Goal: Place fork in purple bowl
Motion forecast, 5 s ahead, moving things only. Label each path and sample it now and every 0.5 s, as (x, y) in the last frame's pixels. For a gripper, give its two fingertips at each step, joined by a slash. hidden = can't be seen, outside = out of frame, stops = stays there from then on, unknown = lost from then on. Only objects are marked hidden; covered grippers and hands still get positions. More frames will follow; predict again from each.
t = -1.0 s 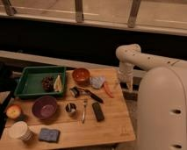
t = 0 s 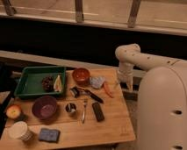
robot's right gripper: (116, 88)/(132, 92) (104, 91)/(120, 92) (85, 93)/(101, 93) (81, 94)/(97, 93) (79, 99)/(94, 98) (79, 100)/(94, 100) (79, 99)/(94, 98) (79, 99)/(94, 99) (83, 101)/(90, 101) (86, 102)/(87, 102) (86, 98)/(87, 98)

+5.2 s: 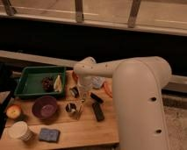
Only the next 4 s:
silver fork: (81, 108) (80, 101) (75, 97) (70, 93) (64, 93) (57, 99) (50, 105) (48, 106) (49, 106)
robot's right gripper: (86, 97)/(87, 97) (86, 92)/(87, 92) (84, 84)/(85, 83) (78, 80)/(79, 79) (69, 83)/(70, 83) (58, 91)/(59, 90) (52, 99)/(53, 98) (51, 102)/(58, 99) (48, 100)/(66, 95)

